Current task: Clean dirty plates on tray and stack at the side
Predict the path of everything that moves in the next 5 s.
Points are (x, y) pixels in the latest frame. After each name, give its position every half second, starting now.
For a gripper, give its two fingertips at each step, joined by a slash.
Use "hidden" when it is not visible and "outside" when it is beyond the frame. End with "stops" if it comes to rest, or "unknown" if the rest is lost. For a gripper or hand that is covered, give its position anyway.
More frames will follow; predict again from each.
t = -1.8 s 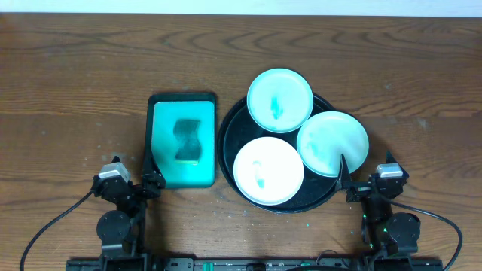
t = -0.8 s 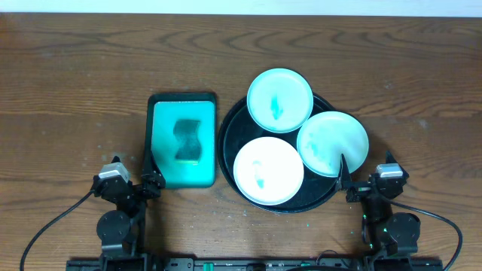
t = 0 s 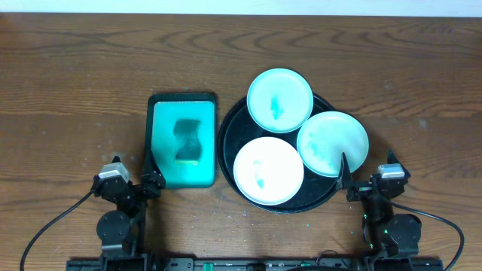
green and yellow sponge: (188, 141) (188, 141) (188, 141) (188, 141) (188, 141) (188, 141) (187, 141) (185, 139) (185, 136) (206, 141) (263, 164)
robot's left gripper: (119, 158)/(148, 151) (113, 152)/(143, 146) (116, 131)/(148, 123) (128, 137)/(159, 128) (132, 145)/(162, 136) (152, 150)/(179, 142) (177, 144)/(191, 142) (183, 146)/(184, 146) (174, 128)/(176, 128) (205, 137)/(207, 137) (266, 170)/(268, 170)
robot's right gripper: (344, 154)/(386, 151) (337, 155)/(379, 148) (335, 133)/(376, 123) (307, 135)/(328, 135) (297, 180)/(307, 180) (301, 169)/(301, 169) stops

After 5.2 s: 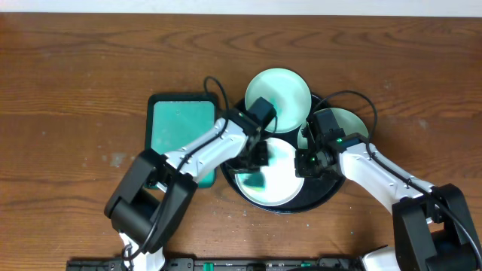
white plate: (270, 172) (267, 169) (268, 170) (268, 170) (266, 166) (268, 168) (268, 168) (269, 168) (255, 111) (186, 108) (182, 100)
mint green plate: (334, 141) (336, 146) (334, 143) (335, 143) (337, 151) (337, 147) (337, 146) (340, 140) stops
mint green plate: (278, 100) (286, 99) (282, 99) (282, 99) (294, 99) (288, 99) stops
green and yellow sponge: (255, 166) (262, 156) (279, 177) (252, 160) (264, 150) (285, 172) (242, 146) (171, 129) (167, 148) stops
robot's left gripper: (253, 170)/(255, 169) (261, 157)/(262, 157) (277, 178)/(279, 178) (250, 163)/(252, 163) (266, 150)/(268, 150) (286, 175)/(288, 175) (242, 146)/(244, 146) (164, 132)/(169, 130) (149, 119)/(174, 110) (114, 127)/(149, 116) (115, 126)/(150, 115)
robot's right gripper: (301, 169)/(301, 169) (299, 169)/(299, 169) (300, 168)/(300, 168) (300, 168)/(300, 168) (299, 168)/(299, 168) (300, 167)/(300, 167) (300, 167)/(301, 167) (300, 166)/(300, 166) (289, 100)/(289, 100) (216, 89)/(216, 89) (204, 89)/(204, 89)

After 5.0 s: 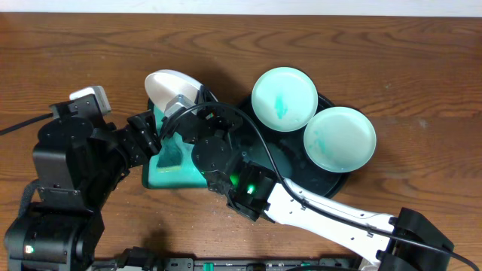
white plate: (182, 100) (183, 100) (194, 99) (210, 95) (309, 96) (429, 130) (407, 145) stops
mint green plate: (340, 139) (340, 139) (340, 139) (340, 139) (340, 139) (340, 139) (340, 139) (337, 139) (303, 141) (287, 156) (278, 165)
robot's left gripper: (115, 126)/(150, 115) (115, 126)/(150, 115) (83, 142)/(124, 122) (39, 166)/(76, 131) (94, 141)/(132, 119) (116, 132)/(152, 116) (121, 130)/(157, 116) (123, 129)/(160, 117) (124, 135)/(160, 122) (127, 141)/(160, 128) (153, 149)/(173, 142)
robot's right gripper: (204, 89)/(204, 89) (204, 89)/(204, 89) (216, 88)/(216, 88) (216, 83)/(216, 83) (367, 83)/(367, 83) (446, 169)/(446, 169) (385, 126)/(406, 142) (370, 151)/(370, 151) (333, 144)/(333, 144) (310, 172)/(310, 172) (310, 165)/(310, 165)

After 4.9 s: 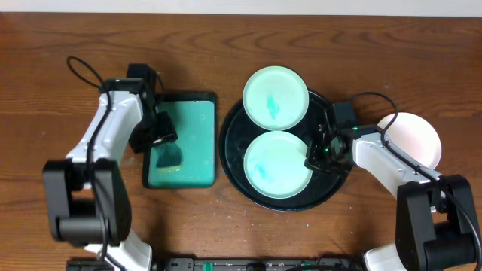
mint green plate: (278, 165) (279, 164) (279, 164) (279, 164) (277, 161) (277, 161) (277, 161) (277, 159) (276, 159) (276, 159) (273, 149)
green and yellow sponge: (167, 148) (170, 150) (230, 141) (258, 158) (264, 155) (279, 162) (267, 166) (284, 166) (268, 153) (210, 141) (174, 146)
robot's left gripper: (149, 148)/(170, 141) (168, 154)/(170, 153) (228, 127)/(229, 127) (265, 160)/(266, 160) (271, 151)/(273, 151) (289, 168)/(291, 168) (248, 153)/(250, 153) (289, 153)/(291, 153) (281, 170)/(283, 170) (186, 119)/(188, 119) (163, 141)/(183, 135)

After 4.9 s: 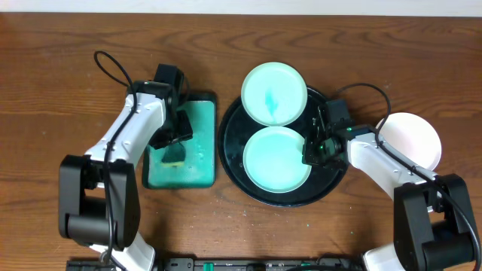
mint green plate: (277, 160) (263, 119) (188, 110) (177, 102) (175, 96) (180, 91) (180, 102) (186, 99) (194, 98) (193, 90) (193, 87)
robot's left gripper: (165, 142)/(183, 137) (127, 120)/(156, 107) (81, 144)/(120, 131) (86, 158)/(124, 143) (92, 174)/(129, 159) stops
robot's right gripper: (308, 157)/(308, 157) (303, 115)/(303, 115) (219, 91)/(219, 91) (200, 90)/(200, 90) (202, 83)/(202, 83) (203, 79)/(203, 79) (203, 80)/(203, 80) (214, 84)/(214, 84) (223, 80)/(223, 80) (203, 77)/(203, 77) (203, 76)/(203, 76)

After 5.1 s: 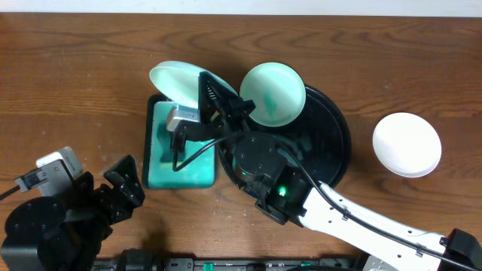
mint green plate: (194, 87) (310, 105) (341, 125) (345, 127) (375, 131) (402, 139) (408, 144) stops
mint green plate: (273, 94) (273, 94) (273, 95) (273, 95) (273, 95) (273, 95) (273, 95) (273, 95) (274, 101) (270, 129) (267, 135)
robot's right gripper: (207, 74)/(207, 74) (339, 88)/(339, 88) (435, 128)/(435, 128) (367, 134)/(367, 134) (419, 148)/(419, 148) (432, 154)/(442, 162) (322, 86)/(339, 85) (291, 87)/(311, 81) (306, 101)/(306, 101) (300, 127)/(314, 123) (297, 127)/(297, 127)

